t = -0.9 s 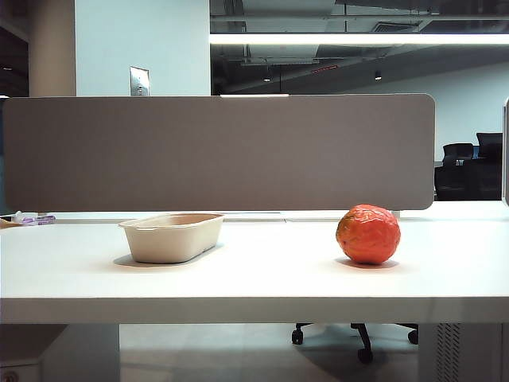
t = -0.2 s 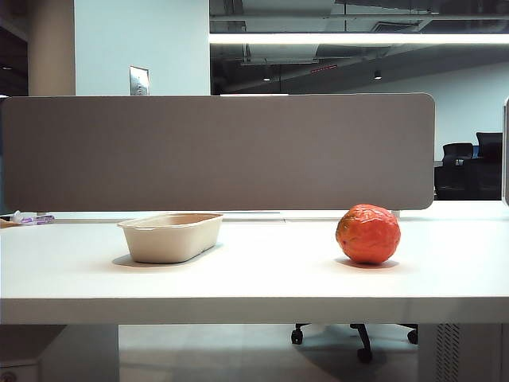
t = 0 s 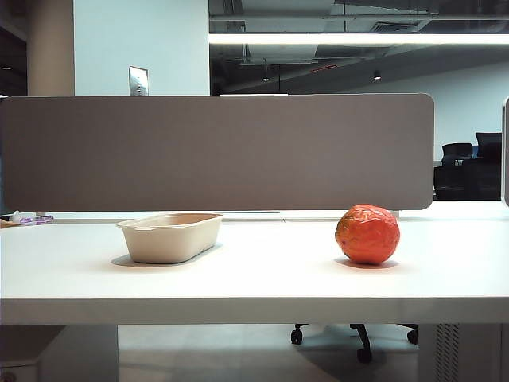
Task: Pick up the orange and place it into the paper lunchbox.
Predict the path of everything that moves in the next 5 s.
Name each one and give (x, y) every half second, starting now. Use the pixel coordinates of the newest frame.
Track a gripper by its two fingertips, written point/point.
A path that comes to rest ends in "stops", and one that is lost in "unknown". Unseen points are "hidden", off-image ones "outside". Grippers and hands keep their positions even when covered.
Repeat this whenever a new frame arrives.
wrinkled orange: (368, 234) (368, 234) (368, 234) (367, 234) (354, 232) (359, 234) (341, 201) (189, 168) (167, 219) (170, 228) (179, 227)
robot's left gripper: outside outside outside outside outside outside outside (60, 1)/(60, 1) stops
robot's right gripper: outside (495, 3)/(495, 3) (378, 73)/(378, 73) (333, 159)/(385, 167) (323, 224)/(374, 227) (324, 224)/(374, 225) (331, 219)/(366, 220) (192, 143)/(223, 150) (207, 125)/(207, 125) (249, 92)/(249, 92) outside

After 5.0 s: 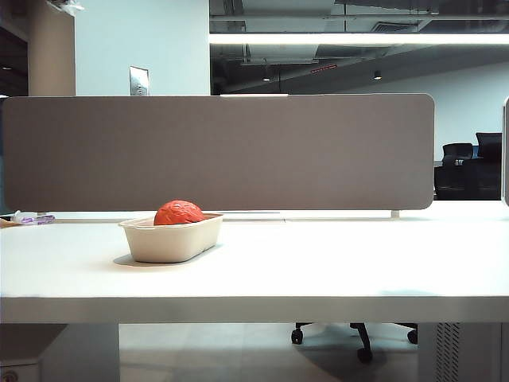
robot's left gripper: outside outside (55, 74)/(55, 74) (58, 122)/(58, 122) (38, 111)/(38, 111) outside outside outside stops

